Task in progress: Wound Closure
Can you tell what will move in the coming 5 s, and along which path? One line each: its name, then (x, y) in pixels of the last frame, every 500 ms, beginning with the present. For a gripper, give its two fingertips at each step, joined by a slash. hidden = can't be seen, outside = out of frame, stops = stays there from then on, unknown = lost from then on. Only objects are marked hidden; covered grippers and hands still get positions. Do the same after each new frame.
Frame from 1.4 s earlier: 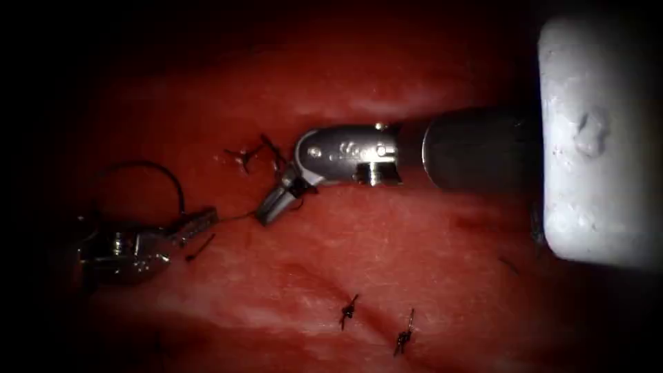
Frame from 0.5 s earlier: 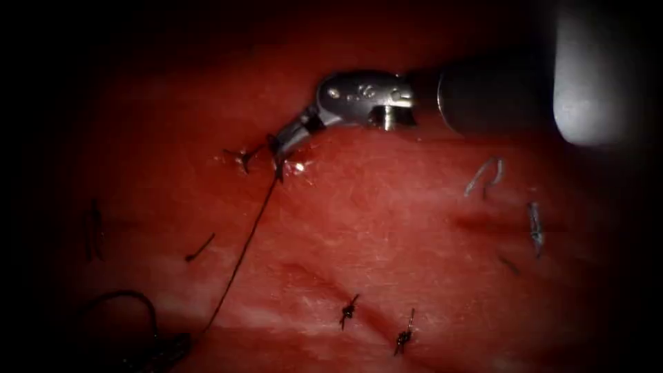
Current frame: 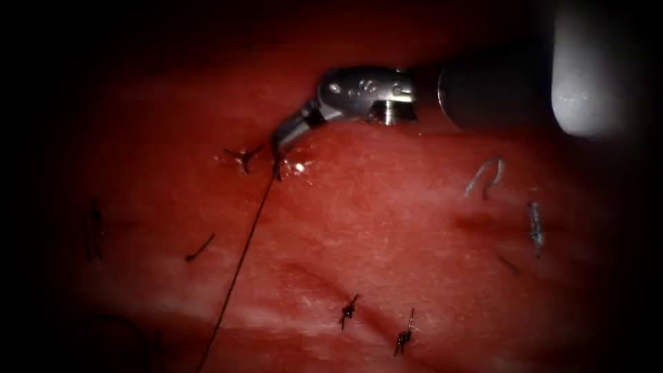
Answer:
curved suture needle: (114, 332) (123, 341) (131, 351) (135, 355) (104, 321) (83, 233) (103, 159) (135, 120) (162, 123) (172, 145) (176, 146)
black suture thread: (243, 254) (250, 247) (257, 239) (260, 236) (255, 222) (244, 174) (252, 133) (272, 113) (281, 120) (278, 137) (280, 139)
short black suture tail: (278, 147) (282, 137) (285, 126) (287, 122) (289, 115) (289, 110) stops
left gripper: outside outside outside outside (141, 336)/(145, 343) (143, 257)/(147, 266) (164, 169)/(168, 179) (198, 123)/(201, 132) (227, 130)/(230, 139) (248, 158)/(252, 168) (253, 156)/(257, 166)
right gripper: (277, 148)/(272, 140) (277, 130)/(273, 122) (277, 112)/(273, 104) (278, 104)/(273, 96) (303, 110)/(296, 77) (311, 115)/(308, 90) (277, 123)/(278, 114) (240, 135)/(241, 126) (243, 135)/(245, 126) (249, 106)/(261, 95) (259, 116)/(304, 91)

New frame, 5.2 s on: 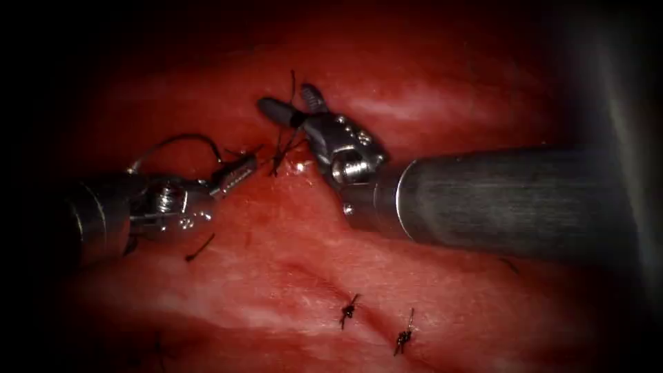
curved suture needle: (176, 146) (173, 143) (165, 136) (176, 89) (183, 61) hidden hidden hidden hidden hidden hidden
black suture thread: (281, 136) (283, 138) (281, 138) (268, 126) (257, 113) (255, 104) (259, 106) (260, 109) (258, 109) (271, 108) (273, 110)
short black suture tail: (290, 108) (296, 109) (301, 110) (292, 123) (284, 146) (282, 175) (286, 187) (286, 194) (285, 195) (286, 196) (293, 193)
left gripper: (253, 156)/(257, 166) (246, 152)/(251, 161) (234, 139)/(238, 147) (221, 86)/(225, 93) (216, 34)/(219, 40) (220, 3)/(223, 9) outside outside outside outside outside
right gripper: (260, 104)/(306, 86) (270, 104)/(294, 93) (279, 106)/(285, 99) (266, 122)/(272, 115) (259, 147)/(265, 139) (262, 177)/(267, 167) (261, 191)/(266, 182) (255, 200)/(258, 192) (253, 202)/(257, 193) (259, 216)/(275, 176) (286, 204)/(309, 147)

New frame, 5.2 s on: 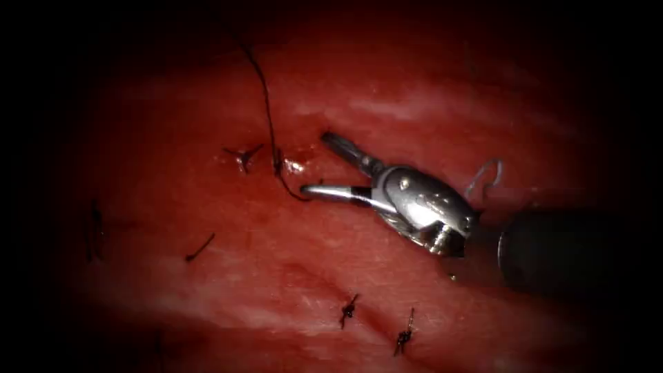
curved suture needle: hidden hidden hidden hidden hidden hidden hidden (233, 31) (232, 57) (231, 90) (231, 104)
black suture thread: (268, 112) (263, 116) (257, 119) (255, 119) (253, 118) (252, 116) (301, 119) (350, 123) (375, 132) (394, 142) (401, 146)
short black suture tail: (296, 191) (297, 189) (298, 188) (298, 188) (298, 190) (298, 191) (293, 185) (287, 179) stops
left gripper: outside outside outside outside outside (197, 1)/(200, 6) (230, 12)/(233, 19) (263, 23)/(267, 32) (262, 23)/(275, 65) (253, 20)/(277, 103) (261, 57)/(286, 144)
right gripper: (301, 190)/(323, 136) (301, 160)/(320, 107) (300, 131)/(317, 79) (275, 138)/(290, 87) (245, 153)/(258, 104) (214, 169)/(226, 121) (302, 154)/(315, 107) (390, 140)/(405, 92) (413, 134)/(432, 86) (421, 130)/(443, 83) (407, 148)/(429, 98)

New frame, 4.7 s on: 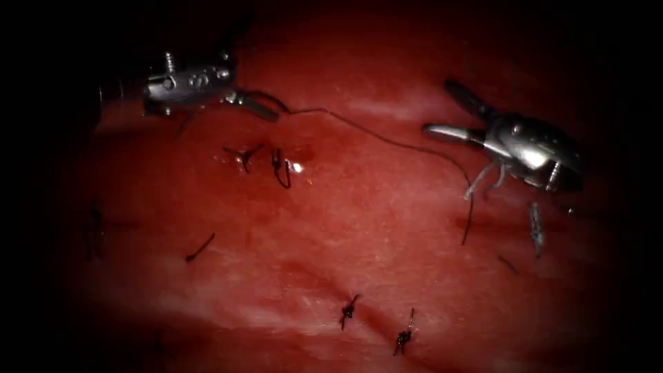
short black suture tail: (284, 176) (284, 176) (284, 176) (282, 168) (265, 147) (262, 144) (261, 148) (259, 152) (241, 169) (220, 190) (202, 207)
left gripper: (250, 19)/(278, 118) (269, 82)/(292, 161) (288, 146)/(307, 204) (293, 160)/(297, 168) (269, 138)/(271, 147) (265, 135)/(267, 144) (266, 140)/(268, 150) (266, 144)/(269, 154) (239, 150)/(245, 172) (205, 156)/(216, 194) (172, 158)/(185, 210)
right gripper: (424, 128)/(448, 82) (396, 161)/(416, 109) (368, 194)/(384, 136) (343, 206)/(358, 149) (271, 195)/(283, 139) (233, 185)/(246, 130) (217, 175)/(230, 124) (221, 165)/(227, 148) (249, 168)/(258, 145) (283, 175)/(297, 134) (310, 180)/(329, 124)

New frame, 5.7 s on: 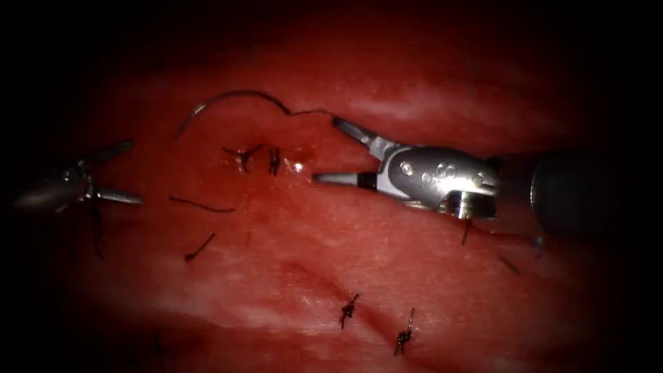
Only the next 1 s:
left gripper: (133, 143)/(142, 200) (174, 157)/(180, 217) (215, 171)/(219, 234)
right gripper: (313, 177)/(333, 121) (353, 197)/(366, 138) (392, 218)/(399, 156)

